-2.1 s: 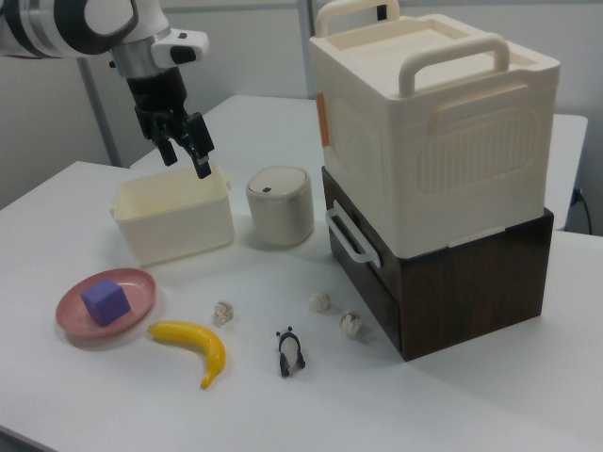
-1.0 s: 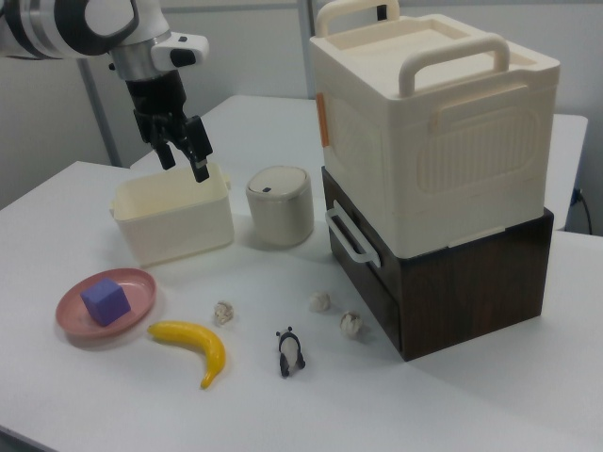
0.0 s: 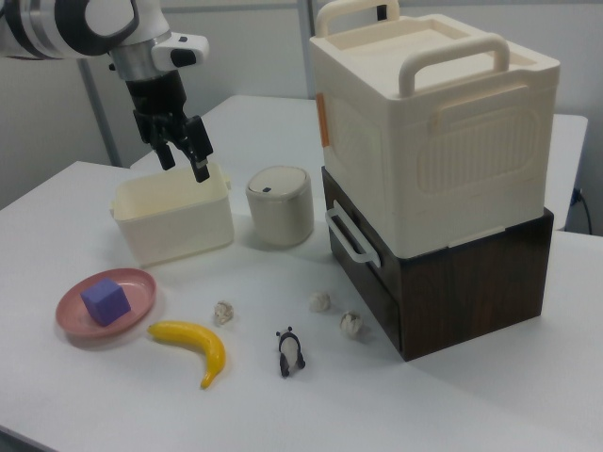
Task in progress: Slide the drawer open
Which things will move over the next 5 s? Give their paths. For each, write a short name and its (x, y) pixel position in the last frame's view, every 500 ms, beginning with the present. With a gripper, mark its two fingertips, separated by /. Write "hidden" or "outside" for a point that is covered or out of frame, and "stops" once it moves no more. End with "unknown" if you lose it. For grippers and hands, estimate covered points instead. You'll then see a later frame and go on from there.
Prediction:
dark wooden drawer with white handle: (403, 228) (403, 228) (403, 228) (403, 228) (403, 228) (403, 228) (403, 228) (403, 228) (393, 232) (383, 236) (381, 236)
gripper: (203, 179)/(172, 168) (210, 179)/(172, 172) (251, 205)/(208, 204) (308, 229)/(266, 237) (332, 228)/(291, 239) (346, 237)/(305, 248) (355, 237)/(314, 248) (356, 243)/(315, 254) (347, 246)/(307, 254) (319, 239)/(280, 243) (306, 242)/(266, 244)

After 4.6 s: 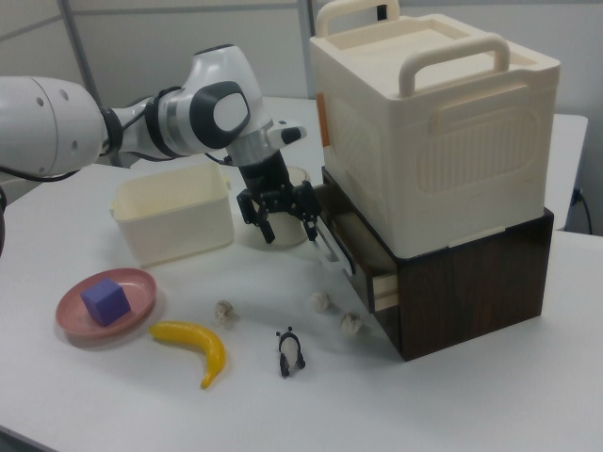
dark wooden drawer with white handle: (381, 236) (381, 236) (381, 236) (381, 236) (381, 236) (378, 237) (373, 239) (365, 242) (357, 245) (351, 247) (350, 248)
gripper: (314, 239)/(275, 242) (306, 241)/(265, 245) (311, 238)/(266, 249) (318, 241)/(273, 254) (324, 251)/(278, 263) (321, 251)/(275, 266) (311, 252)/(265, 266) (299, 246)/(252, 261) (294, 248)/(247, 262) (285, 250)/(238, 264) (281, 232)/(233, 245)

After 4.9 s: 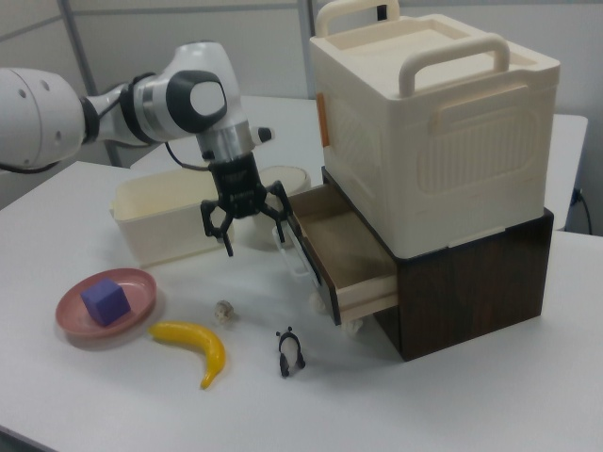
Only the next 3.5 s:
gripper: (282, 242)/(234, 255) (273, 210)/(222, 217) (256, 186)/(211, 177) (250, 175)/(214, 153) (250, 169)/(218, 143) (247, 167)/(214, 141) (240, 164)/(199, 147) (238, 166)/(196, 149)

